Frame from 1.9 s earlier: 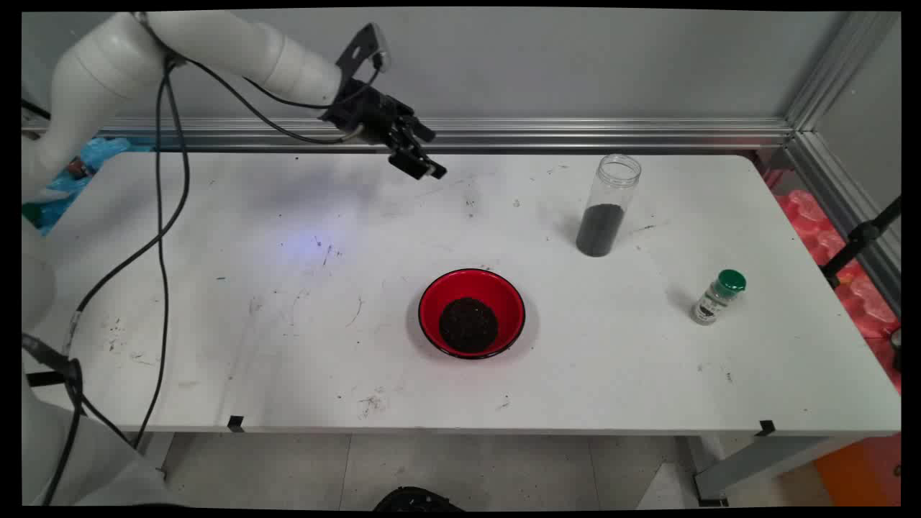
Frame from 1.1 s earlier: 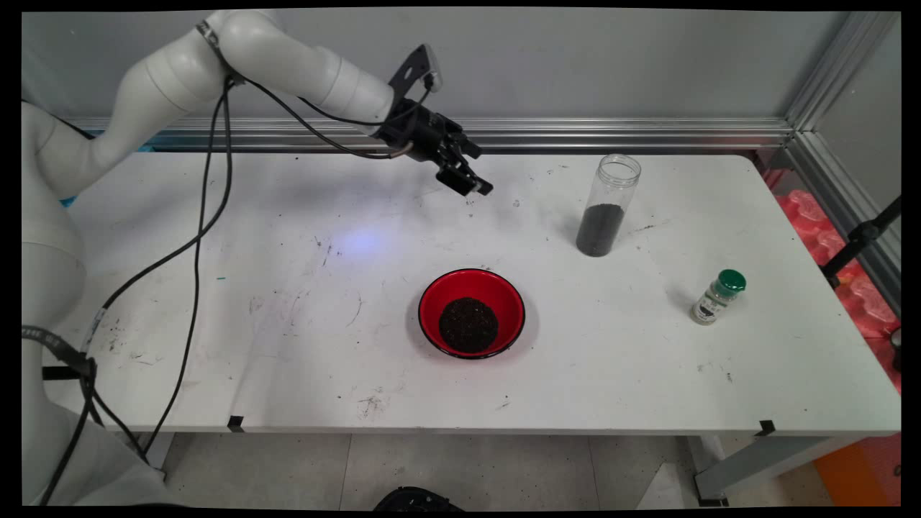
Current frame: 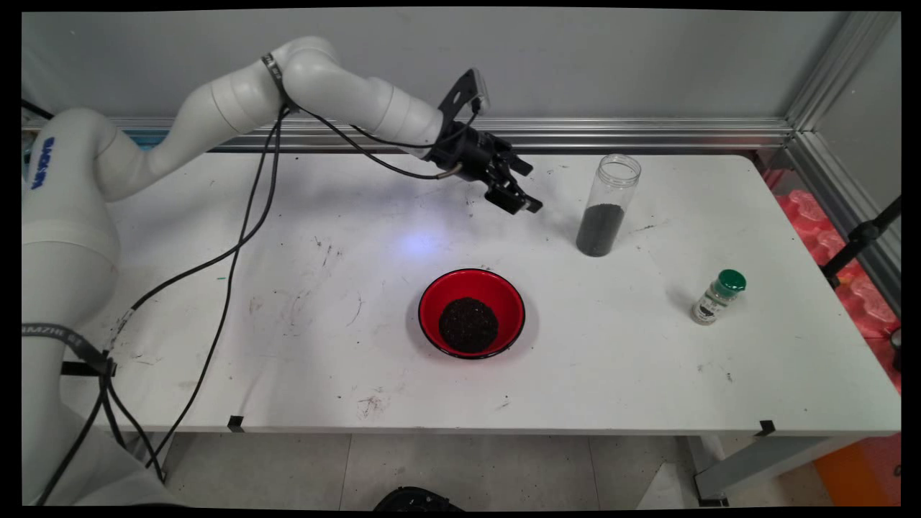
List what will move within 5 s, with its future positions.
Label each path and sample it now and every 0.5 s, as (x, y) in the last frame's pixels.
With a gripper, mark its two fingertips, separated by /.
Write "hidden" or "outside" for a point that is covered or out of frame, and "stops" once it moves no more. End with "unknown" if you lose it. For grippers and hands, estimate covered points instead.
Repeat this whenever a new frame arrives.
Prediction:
clear jar with dark granules: (607, 206) (607, 206) (607, 206) (607, 206) (607, 206) (608, 205) (609, 205) (610, 204) (607, 206) (606, 195) (605, 184)
black two-finger gripper: (540, 207)/(530, 170) (558, 216)/(548, 179) (574, 226)/(564, 189) (589, 233)/(579, 198) (602, 237)/(593, 203) (605, 236)/(597, 206) (609, 234)/(602, 209) (613, 233)/(606, 212) (612, 233)/(606, 213) (610, 224)/(604, 203) (608, 214)/(603, 193)

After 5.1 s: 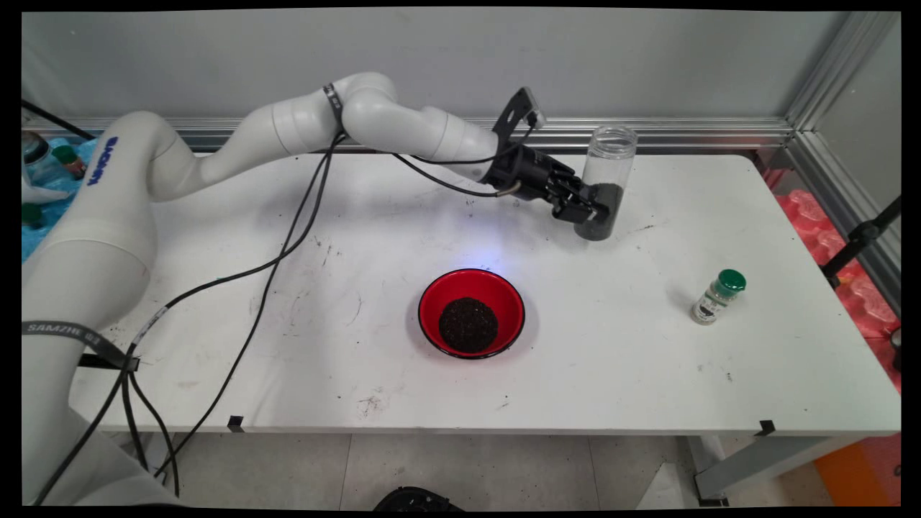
clear jar with dark granules: (604, 183) (591, 167) (578, 153) (560, 148) (542, 144) (528, 146) (520, 156) (512, 168) (507, 183) (499, 199) (490, 212)
black two-finger gripper: (607, 213)/(603, 191) (594, 198)/(591, 176) (580, 185)/(578, 162) (561, 182)/(561, 156) (543, 179)/(544, 150) (527, 181)/(532, 149) (517, 191)/(524, 153) (506, 201)/(518, 157) (498, 210)/(514, 165) (491, 218)/(509, 176) (484, 224)/(503, 189)

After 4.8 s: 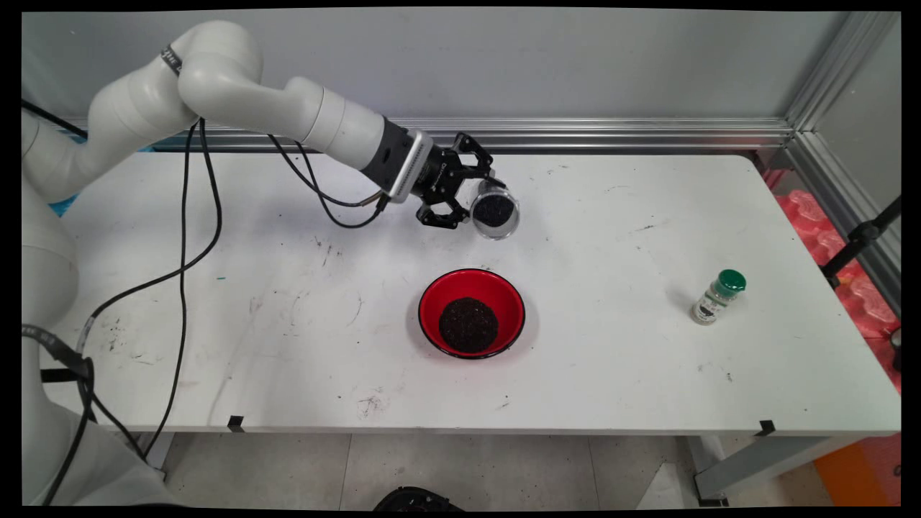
clear jar with dark granules: (494, 207) (486, 218) (482, 223) (479, 228) (482, 224) (484, 219) (484, 217) (484, 216) (484, 214) stops
black two-finger gripper: (486, 223)/(505, 184) (480, 226)/(501, 196) (479, 224)/(500, 200) (479, 222)/(499, 203) (486, 213)/(504, 198) (493, 205)/(509, 194) (497, 199)/(511, 194) (501, 194)/(513, 192) (504, 190)/(514, 190) (506, 186)/(515, 189) (509, 182)/(517, 188)

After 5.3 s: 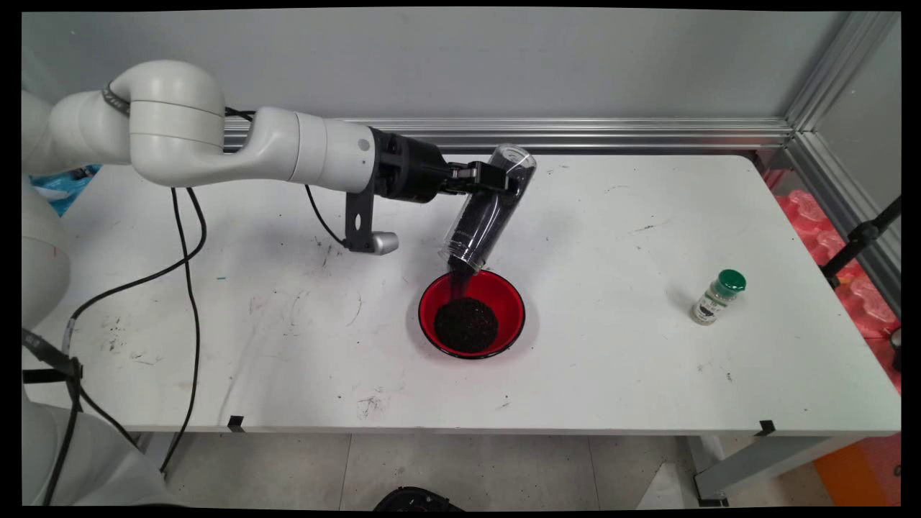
black two-finger gripper: (511, 180)/(518, 187) (515, 176)/(522, 183) (517, 174)/(525, 182) (518, 174)/(526, 181) (518, 174)/(527, 180) (516, 175)/(525, 179) (515, 176)/(525, 178) (514, 177)/(524, 177) (505, 182)/(520, 174) (498, 190)/(517, 176) (491, 199)/(515, 179)

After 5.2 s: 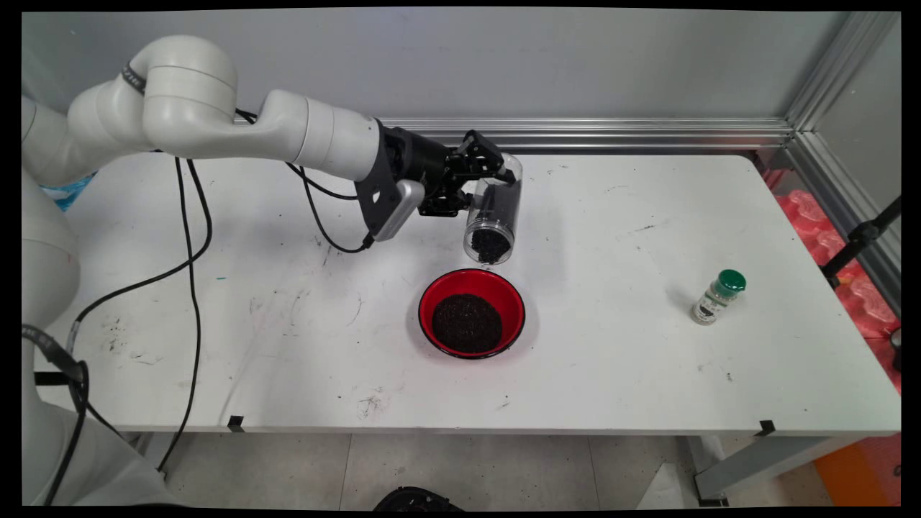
clear jar with dark granules: (494, 209) (499, 210) (509, 207) (522, 196) (544, 190) (564, 188) (581, 187) (598, 191) (612, 191) (621, 197) (629, 201)
black two-finger gripper: (488, 203)/(514, 180) (491, 211)/(517, 181) (498, 215)/(521, 180) (512, 218)/(529, 175) (534, 218)/(545, 176) (555, 218)/(561, 179) (571, 220)/(574, 183) (590, 223)/(589, 192) (604, 224)/(602, 196) (616, 228)/(611, 202) (626, 232)/(619, 207)

